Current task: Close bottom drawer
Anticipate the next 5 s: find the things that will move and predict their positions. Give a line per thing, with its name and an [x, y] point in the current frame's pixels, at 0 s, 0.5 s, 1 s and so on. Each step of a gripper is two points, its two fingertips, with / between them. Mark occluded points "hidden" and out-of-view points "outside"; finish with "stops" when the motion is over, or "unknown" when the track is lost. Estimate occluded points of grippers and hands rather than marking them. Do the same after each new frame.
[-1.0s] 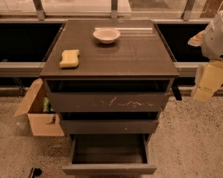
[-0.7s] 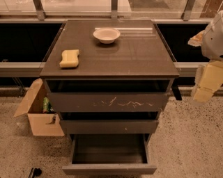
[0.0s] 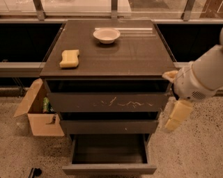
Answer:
robot gripper with yellow fingers: [163, 75]/[166, 131] [152, 87]/[155, 139] [145, 100]/[149, 151] [136, 122]/[140, 163] [128, 148]/[130, 166] [128, 155]/[129, 159] [128, 163]/[129, 165] [127, 171]/[128, 173] [126, 177]/[127, 177] stops

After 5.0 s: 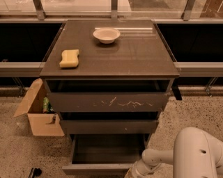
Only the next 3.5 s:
dark gray drawer: [109, 153] [109, 150] [109, 142] [109, 140] [109, 138] [109, 136] [109, 134] [109, 133]
robot gripper with yellow fingers: [125, 177]/[126, 177] [127, 171]/[128, 177] [131, 157]/[131, 177] [129, 160]/[131, 177] [130, 157]/[131, 177] [132, 151]/[132, 176] [134, 146]/[133, 175] [137, 143]/[136, 171]

